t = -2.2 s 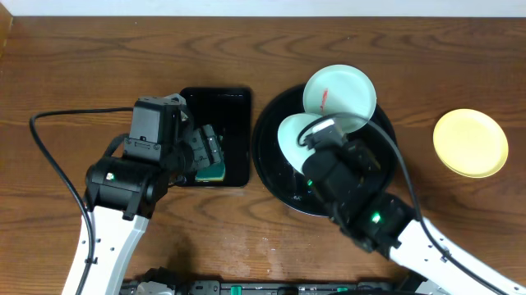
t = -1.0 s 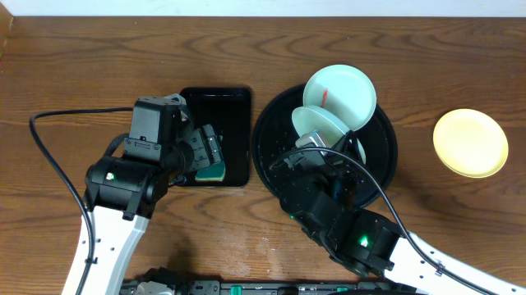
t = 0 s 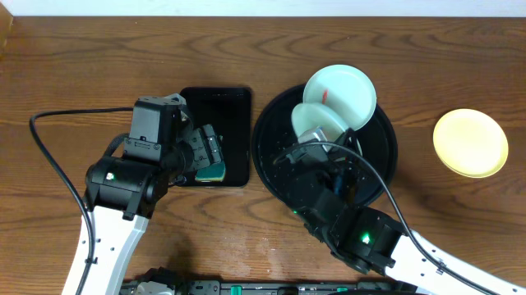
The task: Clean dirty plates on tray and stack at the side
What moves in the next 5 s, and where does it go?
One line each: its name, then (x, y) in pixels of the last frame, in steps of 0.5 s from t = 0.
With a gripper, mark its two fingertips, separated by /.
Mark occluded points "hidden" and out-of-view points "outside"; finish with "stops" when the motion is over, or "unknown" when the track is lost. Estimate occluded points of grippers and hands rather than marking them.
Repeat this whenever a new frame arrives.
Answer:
mint green plate: (326, 135) (329, 135) (329, 136) (357, 140) (444, 137) (482, 148) (472, 141) stops
mint green plate: (339, 99) (339, 99) (339, 99) (339, 99) (339, 99) (339, 99) (339, 99) (339, 99) (335, 131) (330, 162) (327, 164)
right gripper: (349, 129)/(345, 138) (352, 129)/(348, 138) (350, 135)/(348, 143) (377, 147)/(379, 154) (455, 153)/(458, 160) (489, 163)/(492, 170) (435, 121)/(437, 130) (367, 105)/(367, 125) (363, 131)/(363, 145) (360, 157)/(360, 165) (356, 153)/(358, 161)

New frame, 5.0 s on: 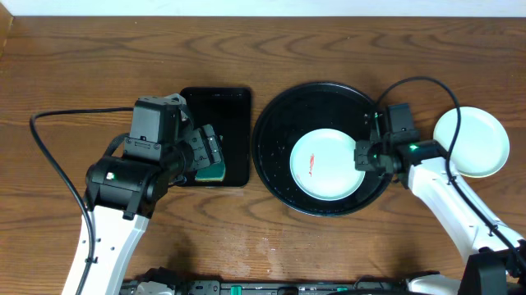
mint green plate: (327, 164) (327, 164) (327, 165) (326, 165) (326, 165) (326, 165) (325, 166) (320, 167) (314, 166) (319, 163) (320, 164)
green and yellow sponge: (210, 159) (210, 159) (210, 159) (210, 159) (211, 159) (224, 153) (287, 148) (313, 170) (293, 161) (308, 161) (327, 172)
left gripper: (168, 156)/(218, 156) (169, 156)/(219, 156) (189, 156)/(224, 157) (205, 159)/(219, 160) (204, 158)/(218, 159) (218, 152)/(231, 154) (280, 146)/(293, 151) (305, 166)/(319, 172) (287, 159)/(300, 165) (302, 158)/(316, 163) (319, 170)/(333, 172)
right gripper: (356, 153)/(358, 161) (357, 156)/(358, 163) (356, 156)/(358, 163) (356, 156)/(358, 163) (356, 156)/(358, 163) (356, 156)/(357, 163) (353, 156)/(355, 163) (349, 158)/(351, 165) stops

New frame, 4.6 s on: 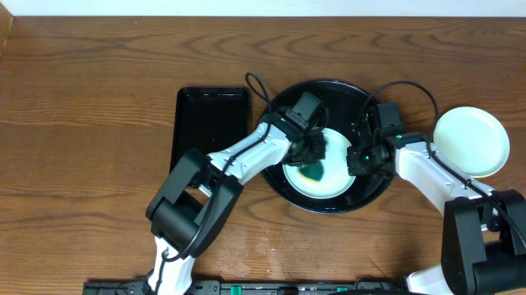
mint green plate: (320, 163) (320, 164) (316, 163) (311, 161) (313, 163) (316, 165) (318, 166) (326, 154) (327, 147) (327, 140) (336, 141)
green and yellow sponge: (311, 161) (330, 175) (295, 161) (288, 153) (261, 155) (234, 156) (207, 157) stops
left gripper: (305, 158)/(319, 162) (323, 173)/(336, 175) (288, 158)/(302, 164) (282, 151)/(296, 157) (247, 146)/(273, 150) (212, 141)/(249, 144) (177, 136)/(226, 138) stops
right gripper: (348, 157)/(350, 164) (348, 157)/(350, 164) (346, 157)/(348, 165) (344, 157)/(345, 165) (345, 157)/(347, 165) (346, 157)/(348, 165) (348, 157)/(349, 165) (356, 150)/(358, 157) (354, 149)/(356, 155) (352, 147)/(355, 153) (357, 141)/(355, 148)

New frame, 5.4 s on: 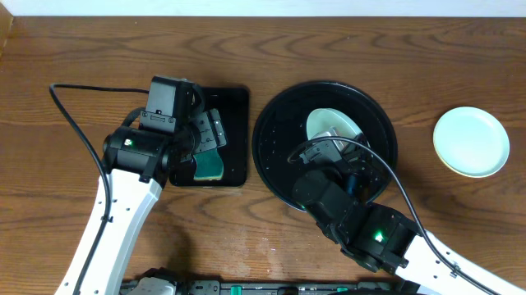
mint green plate: (472, 141) (472, 141) (472, 141) (472, 141) (472, 141) (472, 141) (467, 136) (460, 128) stops
mint green plate: (338, 141) (338, 142) (338, 141) (336, 142) (363, 136) (428, 127) (473, 130) (463, 125) (459, 127) stops
yellow plate: (470, 143) (470, 143) (470, 143) (470, 143) (470, 143) (470, 143) (466, 137) (459, 129) stops
right gripper: (360, 137)/(357, 145) (360, 137)/(357, 145) (360, 136)/(357, 144) (359, 143)/(357, 151) (388, 146)/(390, 153) (447, 145)/(449, 151) (483, 143)/(486, 150) (448, 137)/(459, 142) (393, 152)/(426, 148) (372, 163)/(416, 145) (366, 177)/(414, 156)

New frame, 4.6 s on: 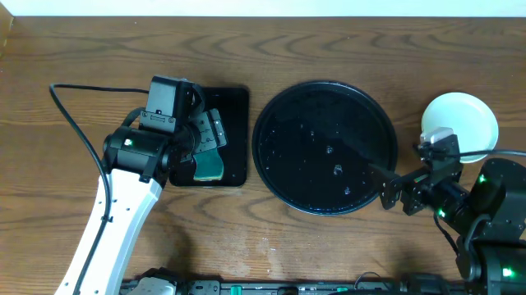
left gripper: (173, 137)/(223, 138) (173, 137)/(223, 138) (173, 137)/(223, 138) (173, 137)/(223, 138) (166, 125)/(218, 126) (152, 109)/(206, 108) (150, 133)/(196, 131) (148, 157)/(187, 154) (150, 165)/(187, 163) stops
right gripper: (369, 165)/(415, 145) (365, 179)/(414, 157) (362, 180)/(410, 159) stops

